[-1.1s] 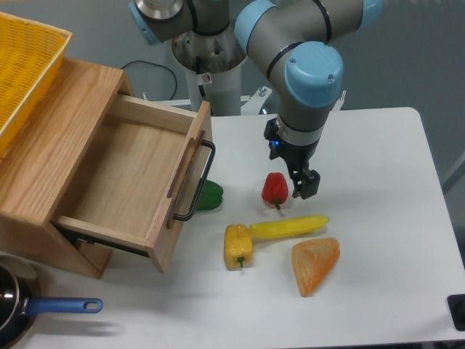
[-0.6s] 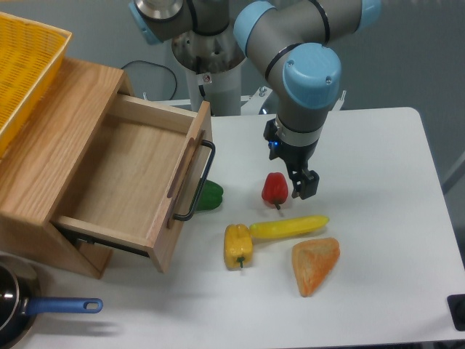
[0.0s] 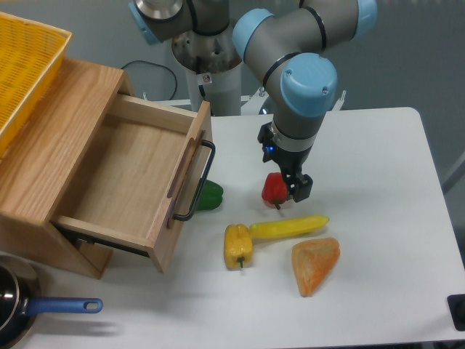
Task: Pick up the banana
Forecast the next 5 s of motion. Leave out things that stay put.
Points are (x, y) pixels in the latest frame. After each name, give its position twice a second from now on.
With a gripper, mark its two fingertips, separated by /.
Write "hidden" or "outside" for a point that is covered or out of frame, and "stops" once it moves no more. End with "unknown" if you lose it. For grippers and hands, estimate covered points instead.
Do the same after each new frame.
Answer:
gripper: (290, 196)/(269, 161) (290, 209)/(269, 175) (286, 225)/(269, 190) (286, 237)/(271, 202) (285, 242)/(270, 207) (286, 248)/(272, 213) (285, 249)/(271, 215) (283, 250)/(269, 215) (282, 249)/(269, 217) (282, 249)/(269, 218) (279, 244)/(271, 224)

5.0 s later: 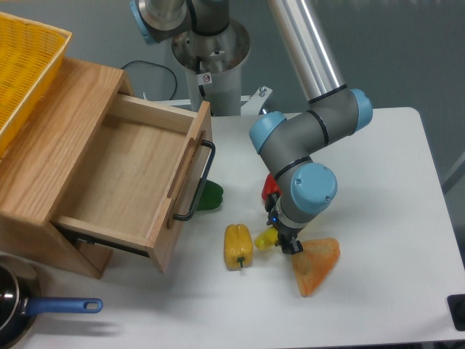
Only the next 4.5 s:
yellow banana: (289, 226) (291, 225) (290, 226) (289, 226) (289, 226) (292, 231) (296, 236) (301, 238) (309, 235) (318, 229)
gripper: (279, 244)/(271, 224) (282, 250)/(274, 231) (281, 250)/(273, 231) (289, 251)/(274, 217) (289, 253)/(273, 220) (287, 249)/(275, 225) (285, 245)/(279, 232) (286, 246)/(281, 235) (298, 243)/(293, 233) (306, 240)/(301, 229)

